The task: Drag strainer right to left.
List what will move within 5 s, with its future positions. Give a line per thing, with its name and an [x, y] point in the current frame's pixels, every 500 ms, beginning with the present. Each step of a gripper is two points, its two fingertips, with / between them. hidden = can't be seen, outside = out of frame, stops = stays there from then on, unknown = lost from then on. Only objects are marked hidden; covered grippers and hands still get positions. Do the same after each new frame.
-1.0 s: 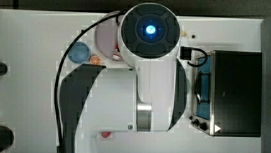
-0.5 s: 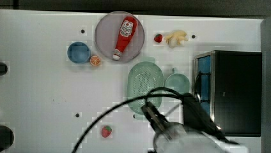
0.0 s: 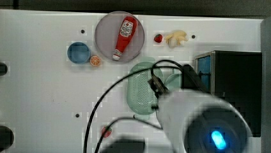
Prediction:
green oval strainer: [145, 88] [145, 88] [145, 88] [145, 88] [142, 87] [132, 86] [111, 89] [100, 90] [89, 87] [67, 85] [52, 87]
gripper: [173, 112]/[156, 87] [151, 113]/[142, 94] [148, 99]/[144, 81] [141, 102]/[139, 85] [130, 101]/[128, 84] [119, 101]/[118, 84] [101, 104]/[99, 87] [89, 103]/[88, 86] [78, 95]/[77, 78] [65, 94]/[66, 78] [53, 97]/[54, 80]

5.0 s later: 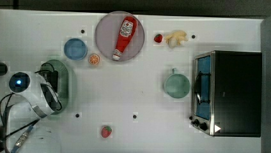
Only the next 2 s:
gripper: [51, 97]/[52, 80] [47, 105]/[48, 87] [54, 97]/[48, 75] [127, 84]/[109, 54] [204, 105]/[192, 74]

